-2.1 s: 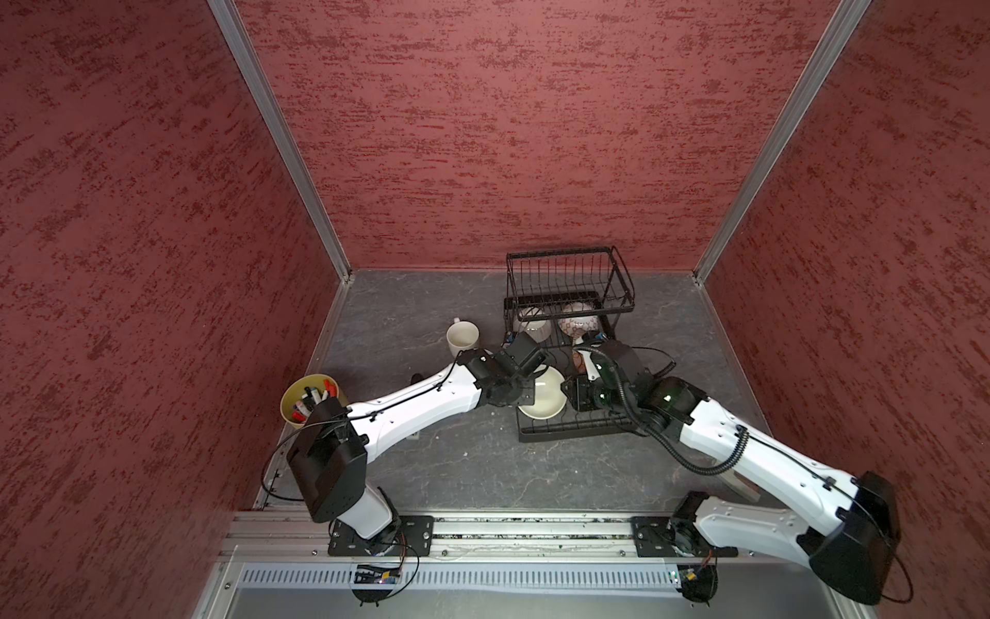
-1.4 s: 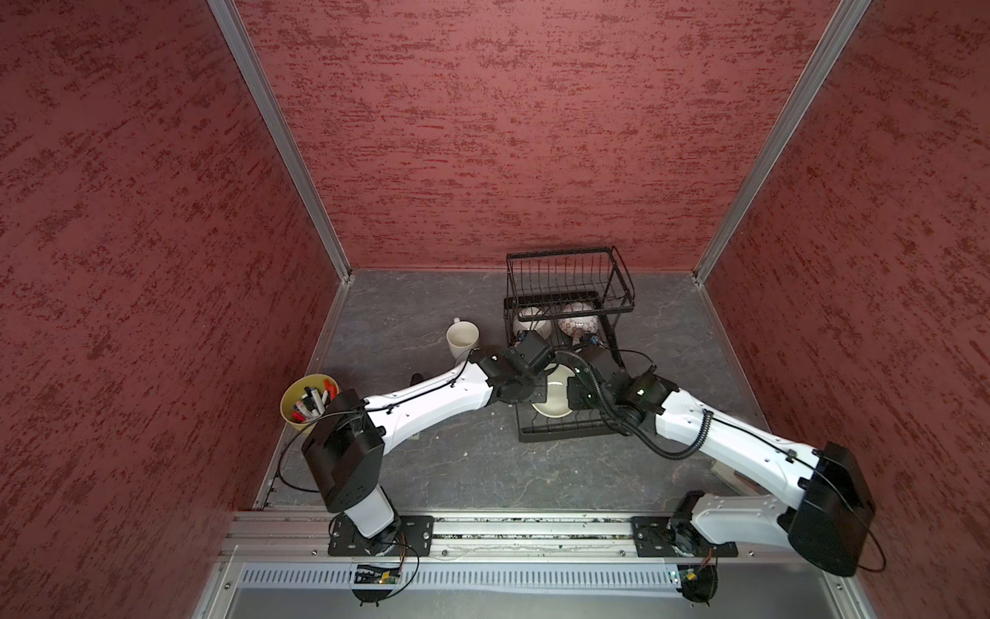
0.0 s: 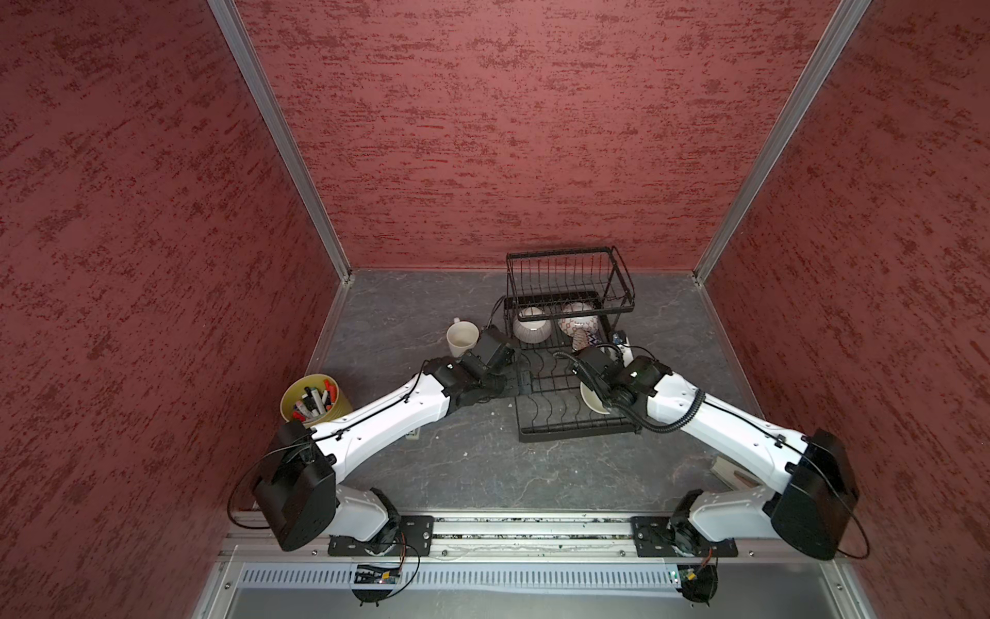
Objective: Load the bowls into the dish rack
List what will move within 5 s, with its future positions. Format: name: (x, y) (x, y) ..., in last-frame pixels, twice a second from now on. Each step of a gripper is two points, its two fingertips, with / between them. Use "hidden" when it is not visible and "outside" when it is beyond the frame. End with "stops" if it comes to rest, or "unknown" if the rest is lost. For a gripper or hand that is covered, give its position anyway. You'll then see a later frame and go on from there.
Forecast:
left gripper: (529, 378)/(527, 388) (518, 381)/(517, 392) (514, 383)/(513, 396) (509, 384)/(509, 399) (506, 385)/(506, 399) (504, 385)/(504, 399) stops

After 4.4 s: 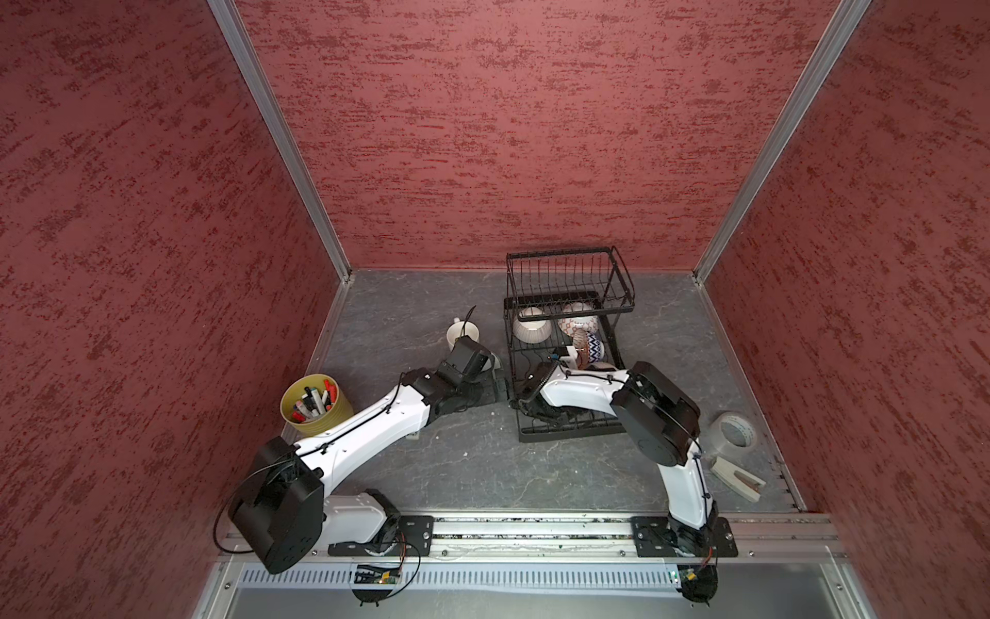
left gripper: (498, 384)/(498, 401) (497, 384)/(497, 400) (497, 384)/(497, 399) (493, 381)/(493, 396) (490, 374)/(490, 390) (484, 377)/(480, 390) (479, 377)/(473, 388) (475, 376)/(468, 384) stops
right gripper: (585, 384)/(591, 388) (583, 385)/(589, 391) (582, 387)/(588, 393) (575, 385)/(582, 396) (566, 379)/(572, 392) (550, 378)/(555, 395) (541, 379)/(545, 397) (537, 380)/(541, 399) stops

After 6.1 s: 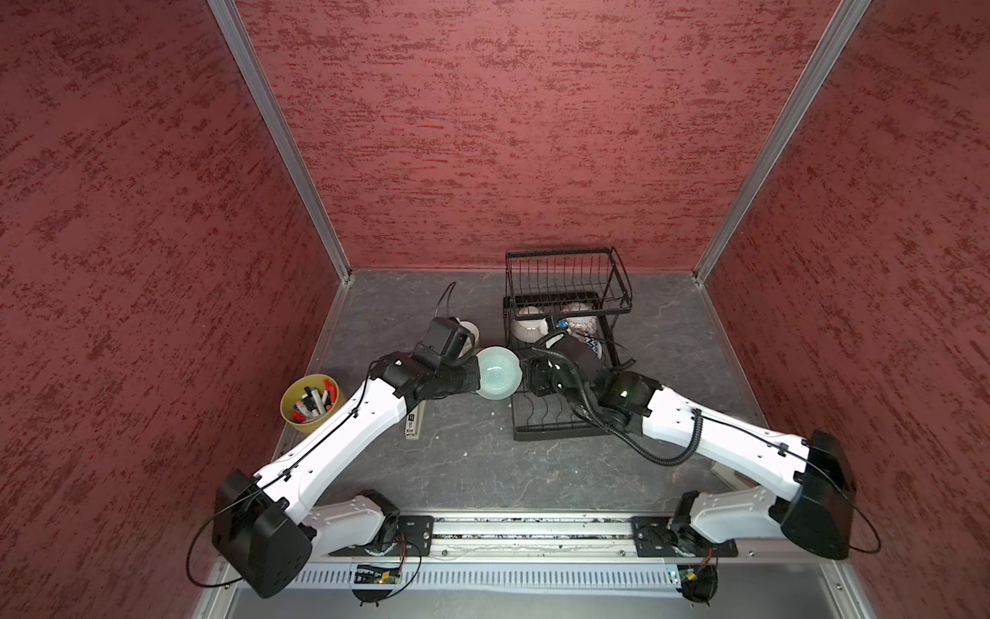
pale green bowl: (497, 373) (501, 378) (505, 380) (509, 381) (523, 377) (537, 372) (551, 368) hidden (560, 353) stops
left gripper: (481, 376)/(476, 384) (488, 380)/(483, 387) (492, 381)/(488, 388) (497, 381)/(493, 390) (501, 382)/(499, 394) (505, 384)/(504, 398) (509, 385)/(509, 402) (504, 388)/(504, 404) (490, 381)/(491, 396) stops
right gripper: (523, 370)/(526, 388) (521, 374)/(525, 392) (521, 377)/(524, 392) (523, 381)/(526, 388) (534, 378)/(538, 385) (546, 374)/(551, 381) (557, 371)/(563, 378) (560, 364)/(566, 370) (561, 357)/(569, 362) (560, 351)/(568, 356) (561, 346)/(569, 351)

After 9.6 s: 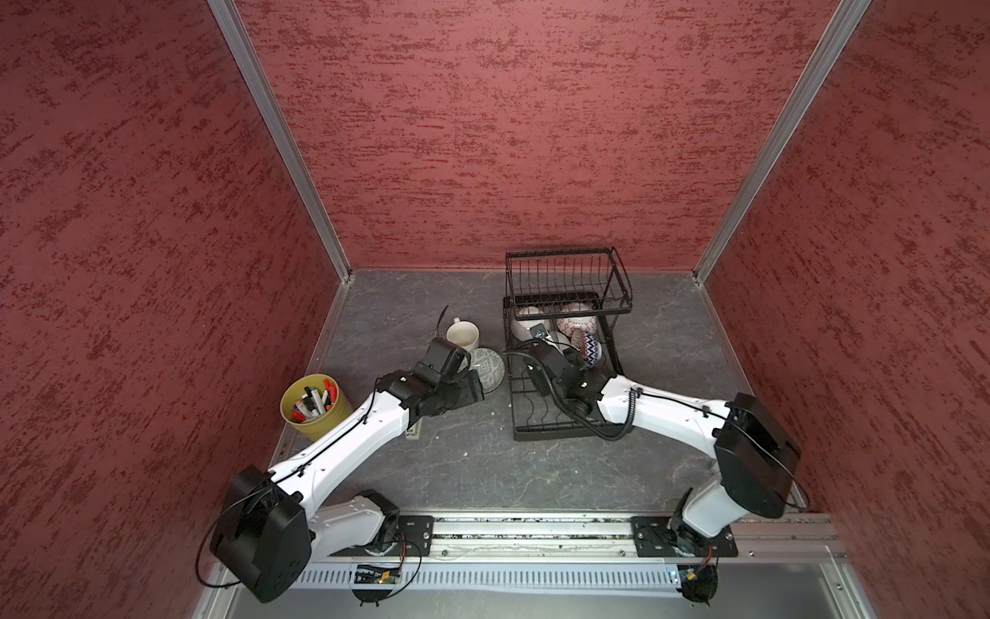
gray-green patterned bowl: (483, 370) (483, 370) (483, 370) (483, 370) (485, 368) (485, 369) (484, 372) (483, 376) (488, 369) (497, 375) (505, 379)
left gripper: (480, 382)/(483, 398) (473, 373)/(473, 388) (472, 371)/(466, 382) (473, 373)/(467, 380) (475, 371)/(469, 377) (476, 370)/(470, 376) (474, 373)/(467, 379) (472, 374)/(466, 382) (472, 372)/(468, 378) (482, 378)/(477, 384) (489, 380)/(485, 387)
right gripper: (555, 361)/(568, 367) (545, 381)/(554, 398) (549, 384)/(558, 402) (549, 385)/(558, 403) (549, 387)/(558, 406) (547, 389)/(557, 407) (544, 391)/(554, 410) (541, 392)/(550, 411) (532, 382)/(539, 400) (522, 373)/(527, 392) (522, 376)/(527, 392)

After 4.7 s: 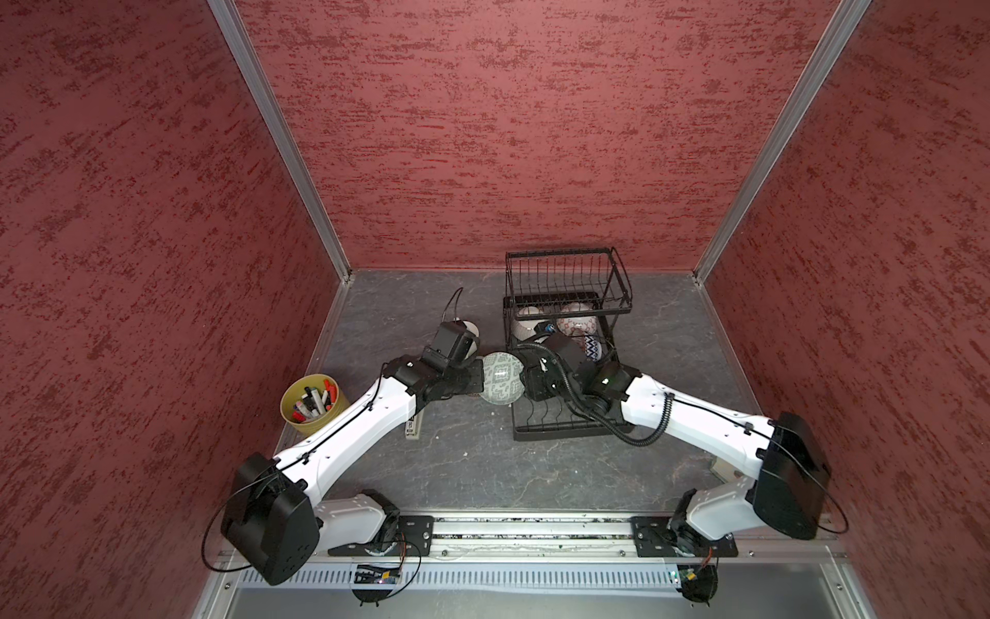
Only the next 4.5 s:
gray-green patterned bowl: (501, 378) (507, 381) (510, 382) (518, 382) (524, 382) hidden hidden (551, 354) stops
left gripper: (486, 379)/(481, 385) (492, 381)/(487, 388) (495, 382)/(490, 390) (502, 375)/(500, 389) (505, 370)/(505, 389) (496, 371)/(497, 389) (486, 372)/(488, 391) (477, 372)/(479, 392) stops
right gripper: (520, 374)/(526, 393) (523, 378)/(527, 392) (524, 382)/(527, 390) (531, 381)/(534, 389) (536, 378)/(540, 386) (540, 370)/(545, 377) (544, 361)/(551, 367) (545, 354)/(553, 358) (542, 348)/(550, 354) (539, 347)/(548, 354)

